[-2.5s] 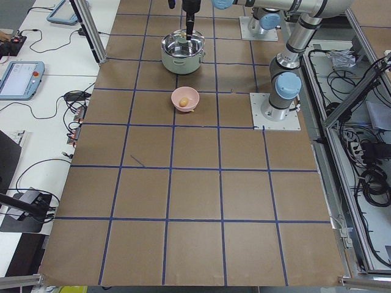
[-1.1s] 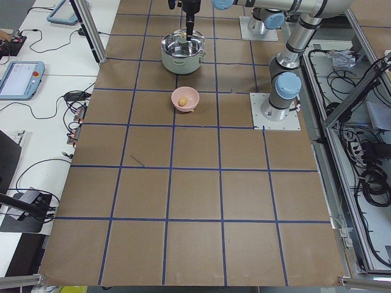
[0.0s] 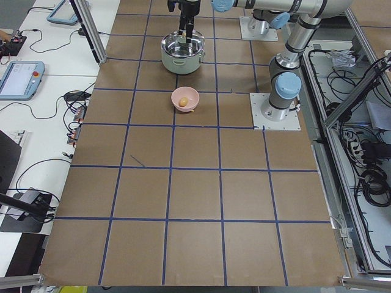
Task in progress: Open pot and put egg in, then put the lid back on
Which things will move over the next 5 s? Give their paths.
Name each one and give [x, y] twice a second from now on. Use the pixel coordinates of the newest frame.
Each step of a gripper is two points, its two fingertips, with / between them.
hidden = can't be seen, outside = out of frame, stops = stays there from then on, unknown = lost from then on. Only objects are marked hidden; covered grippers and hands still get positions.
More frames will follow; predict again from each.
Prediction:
glass pot lid: [183, 42] [183, 42] [183, 42] [181, 36] [178, 29] [179, 13] [181, 1] stops
robot's left gripper: [188, 43]/[189, 31] [186, 61]/[184, 48] [185, 82]/[185, 69] [185, 96]/[184, 83] [185, 99]/[185, 87] [186, 103]/[187, 91] [186, 105]/[188, 93] [186, 106]/[188, 94] stops
robot's right gripper: [183, 37]/[184, 28] [185, 40]/[186, 31] [186, 42]/[187, 34] [185, 40]/[185, 35] [180, 28]/[181, 23] [178, 2]/outside outside outside outside stops

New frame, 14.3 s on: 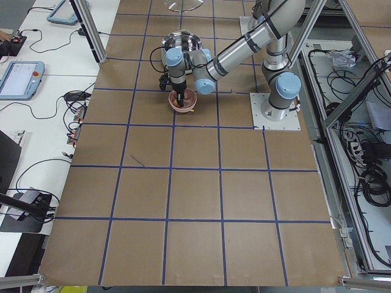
brown egg: [178, 102] [178, 102] [178, 102] [178, 102] [178, 102] [179, 102] [179, 102] [179, 102] [179, 102] [181, 96] [184, 87]
robot's left gripper: [182, 106]/[183, 99] [180, 106]/[181, 99] [180, 107]/[181, 99] [180, 107]/[181, 98] [180, 107]/[181, 98] [180, 107]/[181, 99] [180, 107]/[181, 100] [180, 107]/[181, 100] [180, 106]/[180, 100] [181, 103]/[182, 97] [185, 91]/[185, 85]

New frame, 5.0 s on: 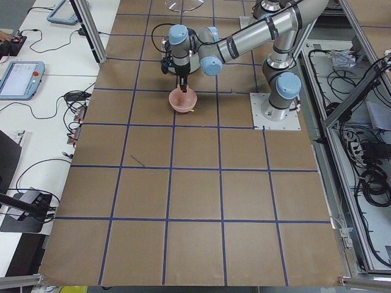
glass pot lid: [184, 2] [184, 2] [184, 2] [184, 2] [184, 2] [184, 2] [184, 8] [184, 26] [184, 36] [184, 39] [183, 42]
brown egg: [184, 89] [183, 70] [182, 51] [182, 48] hidden hidden hidden hidden hidden hidden hidden
robot's left gripper: [185, 92]/[185, 86] [183, 75]/[183, 69] [182, 51]/[181, 46] [183, 52]/[183, 47] [182, 45]/[183, 35] [191, 40]/[191, 28] stops
robot's right gripper: outside outside outside outside outside outside [184, 4]/[185, 0] [185, 24]/[186, 20] [187, 33]/[188, 29] [186, 36]/[187, 32] [186, 37]/[187, 33]

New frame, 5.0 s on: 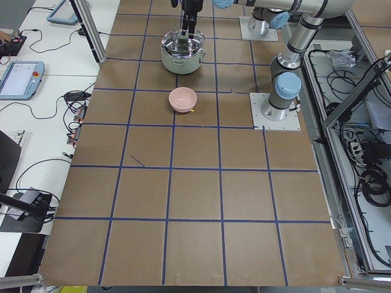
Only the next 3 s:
robot's right gripper: [186, 37]/[187, 33] [184, 37]/[185, 31] [176, 23]/[178, 14] [177, 1]/outside outside [186, 0]/outside outside

